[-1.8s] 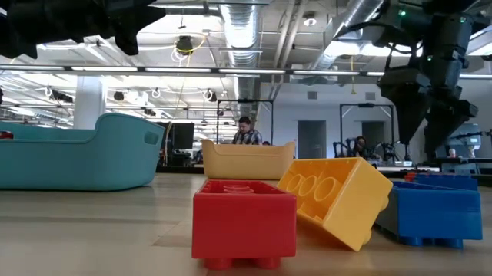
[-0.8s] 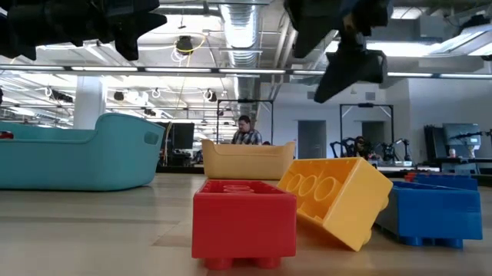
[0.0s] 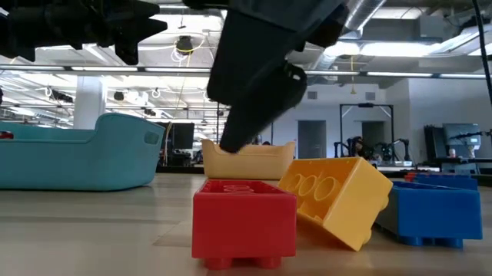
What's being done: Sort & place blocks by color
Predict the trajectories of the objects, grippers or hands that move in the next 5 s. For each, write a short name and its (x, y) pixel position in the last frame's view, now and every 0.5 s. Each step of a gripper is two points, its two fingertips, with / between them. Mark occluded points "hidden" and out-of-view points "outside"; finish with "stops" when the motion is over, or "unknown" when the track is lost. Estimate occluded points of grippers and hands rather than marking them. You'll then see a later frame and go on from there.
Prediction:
red toy block: (244, 222) (244, 222) (244, 222) (244, 222) (244, 222) (244, 222) (244, 222) (240, 217) (215, 213) (215, 204) hidden
robot's right gripper: (202, 90)/(220, 143) (163, 50)/(200, 138) (109, 31)/(155, 115) (235, 35)/(256, 97) (225, 48)/(253, 111) (212, 84)/(241, 141) (232, 156)/(245, 171) (196, 199)/(227, 189) (229, 271)/(243, 223) (213, 187)/(223, 186) outside/(296, 4)

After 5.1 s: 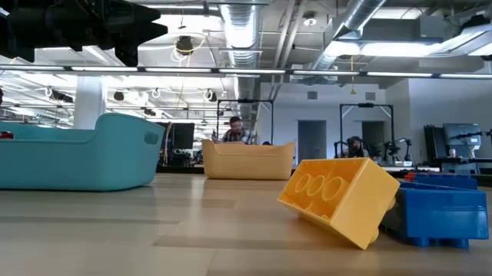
robot's right gripper: outside outside outside outside outside (462, 100)/(453, 102) (414, 111)/(412, 105) (374, 45)/(392, 54) (412, 117)/(435, 123) (408, 133)/(435, 135) (432, 176)/(445, 180)

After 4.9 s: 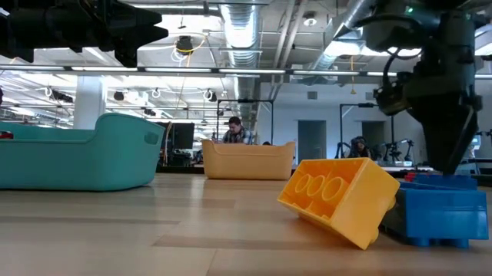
blue toy block: (445, 184) (415, 183) (414, 183) (414, 183) (311, 102) (220, 28) (179, 27) (149, 44) (118, 61) (115, 86) hidden
robot's right gripper: (434, 170)/(447, 172) (402, 154)/(412, 166) (405, 170)/(408, 169) (423, 204)/(420, 198) (314, 113)/(318, 121) (216, 22)/(221, 36) (144, 23)/(152, 38) (110, 59)/(125, 76) (112, 60)/(128, 80) (112, 61)/(131, 84) (122, 73)/(147, 100)

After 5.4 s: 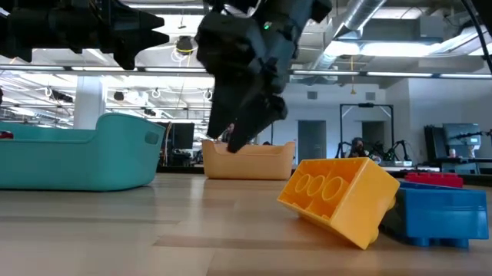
red toy block: (434, 182) (434, 182) (434, 182) (433, 181) (430, 180) (427, 179) (438, 142) (469, 51) hidden hidden hidden
robot's right gripper: (203, 135)/(225, 150) (284, 126)/(299, 126) (371, 127)/(385, 128) (428, 150)/(434, 144) (417, 169)/(421, 166) (436, 192)/(439, 185) (421, 167)/(423, 169) (478, 45)/(474, 64) outside outside outside

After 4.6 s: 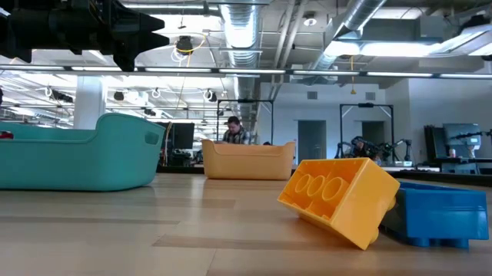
yellow toy block: (340, 201) (340, 201) (340, 201) (340, 201) (340, 201) (340, 201) (300, 204) (202, 212) (103, 219) (26, 195) (22, 195)
blue toy block: (434, 214) (434, 214) (434, 214) (434, 214) (434, 214) (434, 214) (437, 212) (444, 209) (451, 205) stops
robot's left gripper: (169, 39)/(164, 25) (169, 39)/(164, 25) (169, 39)/(164, 25) (169, 38)/(164, 24) (169, 38)/(164, 23) (169, 38)/(164, 24) (169, 38)/(163, 23) (169, 38)/(163, 23) (169, 38)/(163, 23) (168, 35)/(160, 19) (147, 30)/(116, 8)
robot's right gripper: outside outside outside outside outside/(325, 30) (302, 37)/(319, 100) (285, 147)/(327, 186) (293, 170)/(325, 194) (298, 163)/(300, 165) (284, 82)/(285, 83) outside

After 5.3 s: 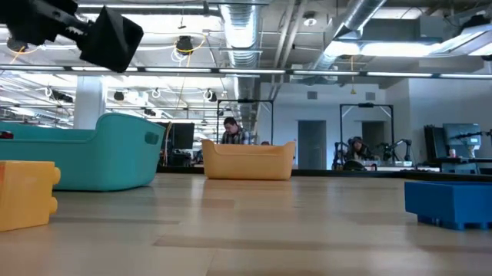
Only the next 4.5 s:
yellow toy block: (22, 195) (25, 199) (29, 199) (29, 199) (29, 199) (91, 133) (154, 67) (217, 94) hidden hidden
teal plastic bin: (77, 155) (69, 146) (67, 139) (64, 152) (63, 156) stops
robot's left gripper: (126, 52)/(55, 20) (95, 178)/outside (78, 207)/outside (75, 204)/outside (75, 168)/outside (53, 215)/outside (153, 94)/(134, 95) (230, 86)/(227, 85) (241, 120)/(239, 119) (225, 41)/(217, 30)

